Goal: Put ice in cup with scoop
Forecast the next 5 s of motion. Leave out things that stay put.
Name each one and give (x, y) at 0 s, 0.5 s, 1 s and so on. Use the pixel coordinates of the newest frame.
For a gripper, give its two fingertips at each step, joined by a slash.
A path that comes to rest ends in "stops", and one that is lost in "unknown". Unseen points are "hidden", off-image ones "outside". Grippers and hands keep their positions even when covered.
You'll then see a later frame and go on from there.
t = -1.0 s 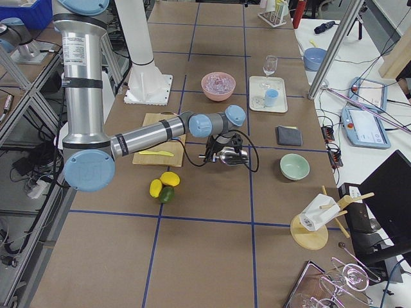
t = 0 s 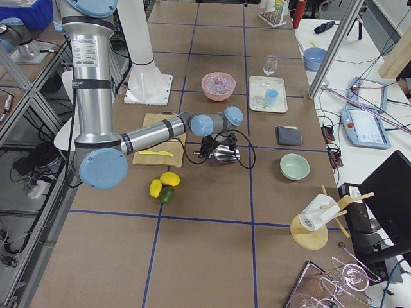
robot's left gripper: (251, 1)/(246, 8) (251, 1)/(246, 8) (248, 1)/(244, 8) outside/(242, 6) outside outside stops
robot's right gripper: (199, 154)/(200, 158) (202, 152)/(203, 161) (219, 153)/(219, 169) (230, 165)/(233, 184) (233, 176)/(234, 197) (237, 177)/(239, 199) (234, 190)/(234, 213) (231, 193)/(230, 217) (224, 191)/(223, 215) stops

